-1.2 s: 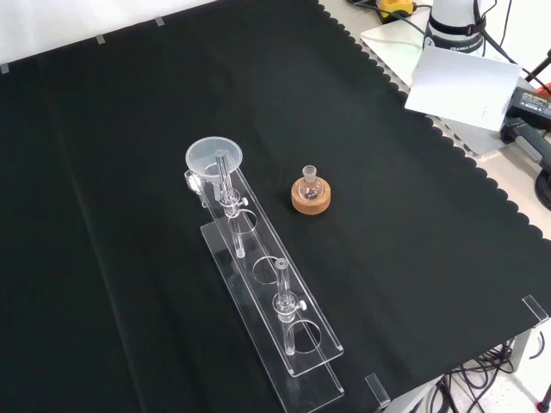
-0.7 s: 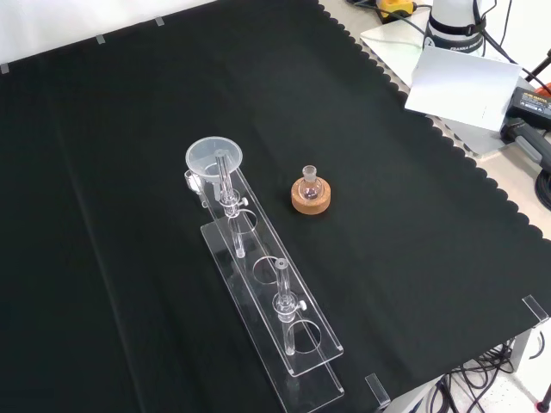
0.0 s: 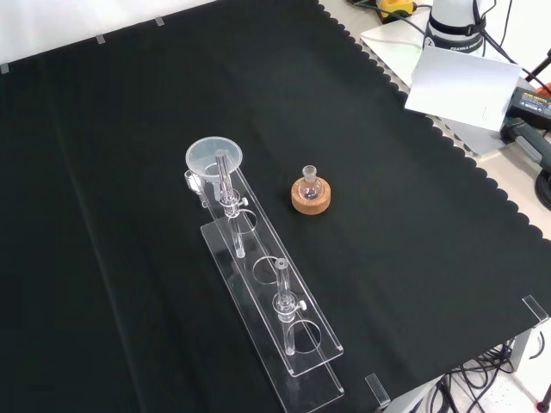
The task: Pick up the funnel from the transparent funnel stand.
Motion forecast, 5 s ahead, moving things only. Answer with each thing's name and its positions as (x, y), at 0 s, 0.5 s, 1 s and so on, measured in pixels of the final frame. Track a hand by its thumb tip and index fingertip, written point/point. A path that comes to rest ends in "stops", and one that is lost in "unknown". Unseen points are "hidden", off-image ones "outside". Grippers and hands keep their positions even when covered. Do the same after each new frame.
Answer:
white five-fingered robot hand: outside outside outside (222, 48)/(153, 40) (237, 94)/(156, 84) (249, 134)/(164, 133) (259, 154)/(174, 160) (261, 160)/(176, 168) (258, 165)/(175, 174) (255, 169)/(177, 178) (255, 165)/(184, 170)

